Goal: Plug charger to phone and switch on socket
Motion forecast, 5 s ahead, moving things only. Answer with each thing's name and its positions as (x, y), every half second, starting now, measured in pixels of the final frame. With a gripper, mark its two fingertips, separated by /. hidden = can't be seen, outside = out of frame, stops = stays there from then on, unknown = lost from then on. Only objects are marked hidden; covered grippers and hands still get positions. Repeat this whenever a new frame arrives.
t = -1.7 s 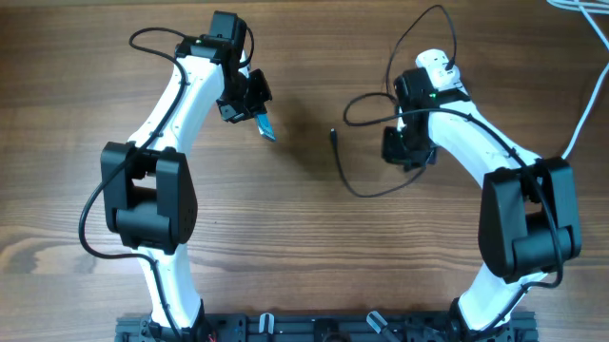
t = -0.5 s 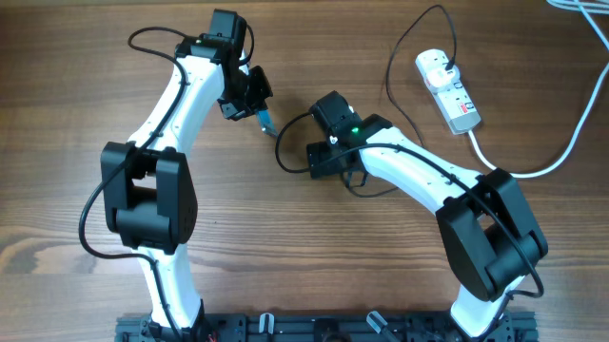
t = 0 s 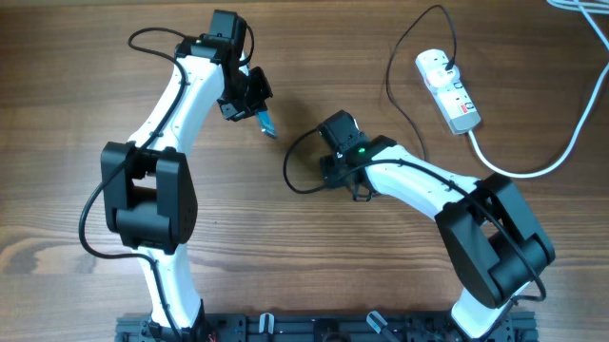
blue Galaxy phone: (257, 97) (257, 96) (257, 96) (257, 96) (257, 94) (258, 88) (267, 72) (286, 44) (299, 29) (306, 24) (309, 25)
black charger cable: (401, 111) (406, 112) (411, 113) (412, 112) (412, 112) (410, 111) (402, 110) (388, 108) (380, 103) (377, 97) (376, 96)
robot's left gripper: (263, 110)/(265, 109) (263, 110)/(265, 109) (264, 108)/(265, 108) (264, 108)/(265, 108) (266, 106)/(267, 106) (266, 105)/(267, 105) (282, 68)/(283, 68) (309, 35)/(309, 34) (313, 23)/(313, 22) (322, 20)/(323, 19) (326, 20)/(326, 19)
robot's right gripper: (332, 171)/(360, 164) (348, 168)/(376, 158) (357, 158)/(367, 155) (357, 153)/(364, 151) (353, 151)/(364, 148) (358, 150)/(358, 150) (359, 134)/(359, 134) (339, 122)/(339, 122) (315, 104)/(315, 104) (315, 86)/(315, 86) (315, 83)/(315, 83)

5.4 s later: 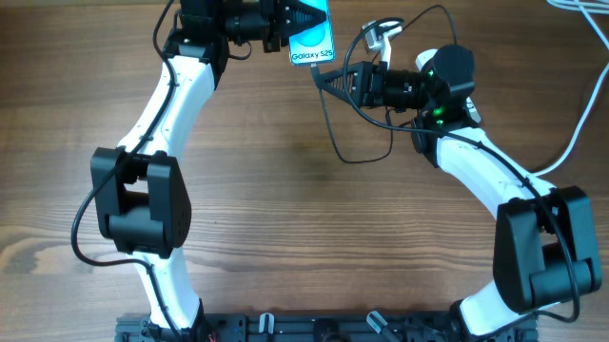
blue Galaxy phone: (308, 24) (305, 19) (300, 19) (301, 24) (305, 33) (309, 34) (309, 33) (308, 33) (310, 35) (323, 42) (345, 55)
black charger cable: (378, 94) (378, 92) (373, 92) (371, 94) (369, 96) (371, 98) (370, 97) (371, 97) (372, 99) (375, 103) (381, 110)
robot's left gripper: (324, 19)/(324, 18) (323, 15)/(323, 14) (317, 12)/(317, 12) (317, 19)/(317, 18) (324, 30)/(324, 29) (326, 29)/(326, 28) (326, 29)/(326, 28) (326, 29)/(326, 28) (326, 33)/(326, 32) (344, 43)/(344, 43) (363, 51)/(363, 51)
robot's right gripper: (318, 80)/(318, 80) (318, 74)/(318, 74) (310, 70)/(310, 70) (307, 76)/(307, 76) (325, 66)/(323, 65) (305, 96)/(303, 96) (302, 94)/(302, 94) (303, 92)/(303, 92) (314, 76)/(312, 79) (341, 77)/(338, 76) (340, 75)/(340, 76)

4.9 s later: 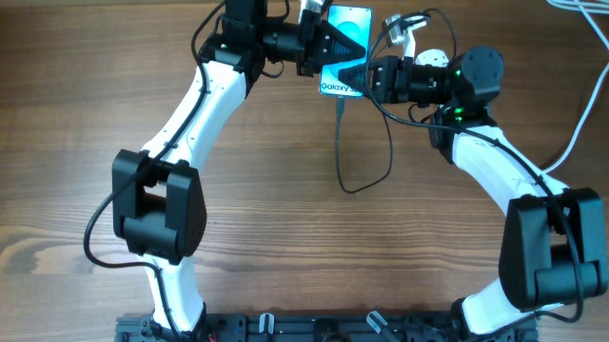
blue Galaxy phone: (345, 51) (342, 72) (338, 93) (311, 117) (303, 124) stops
black charger cable: (381, 108) (385, 115) (389, 122) (384, 121) stops
robot's left gripper: (363, 53)/(363, 52) (346, 43)/(353, 27) (271, 62)/(284, 33) (235, 105)/(264, 82) (232, 106)/(262, 84) (223, 107)/(257, 86) (218, 107)/(254, 87) stops
robot's right gripper: (340, 76)/(339, 76) (340, 76)/(340, 77) (327, 114)/(328, 115) (302, 139)/(303, 139) (296, 138)/(307, 141) (307, 137)/(327, 143) (323, 122)/(360, 121) (406, 97)/(452, 101) (471, 85)/(471, 85) (458, 82)/(469, 85) (453, 88)/(472, 93)

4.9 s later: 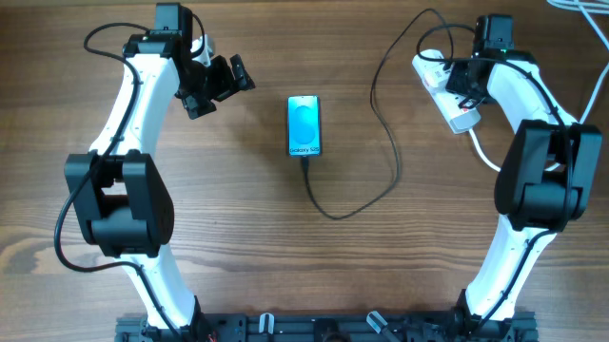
robot's right gripper: (455, 85)/(472, 90) (442, 94)/(484, 92) (452, 86)/(494, 88) (453, 82)/(496, 79) (449, 89)/(491, 86) (444, 118)/(481, 104) (446, 118)/(474, 106) (446, 128)/(472, 121) (444, 109)/(485, 102) (446, 95)/(488, 87) (448, 89)/(490, 82)

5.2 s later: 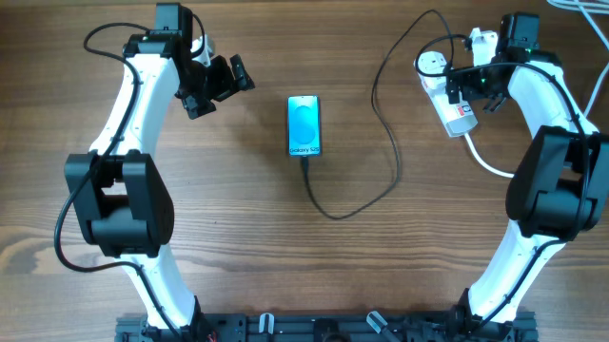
robot's left gripper: (217, 107)/(253, 87) (177, 78)/(223, 58) (199, 108)/(240, 103) (196, 175)/(236, 171) (188, 199)/(229, 191) (166, 184)/(213, 180) (163, 181)/(215, 183) stops
robot's right gripper: (448, 89)/(490, 82) (448, 89)/(490, 81) (448, 89)/(490, 82) (448, 89)/(490, 82) (448, 89)/(490, 82) (448, 89)/(489, 82) (448, 89)/(489, 82) (448, 89)/(489, 82) (456, 64)/(503, 53) (487, 34)/(548, 1) (426, 88)/(460, 39)

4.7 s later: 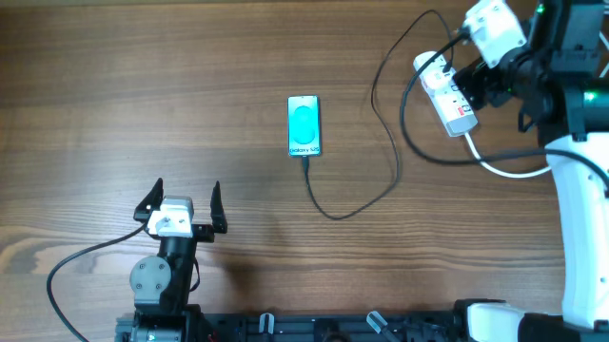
robot's right gripper: (462, 71)/(513, 29) (401, 116)/(433, 76) (392, 143)/(432, 121) (399, 187)/(440, 172) (404, 199)/(447, 184) (418, 185)/(470, 168) stops

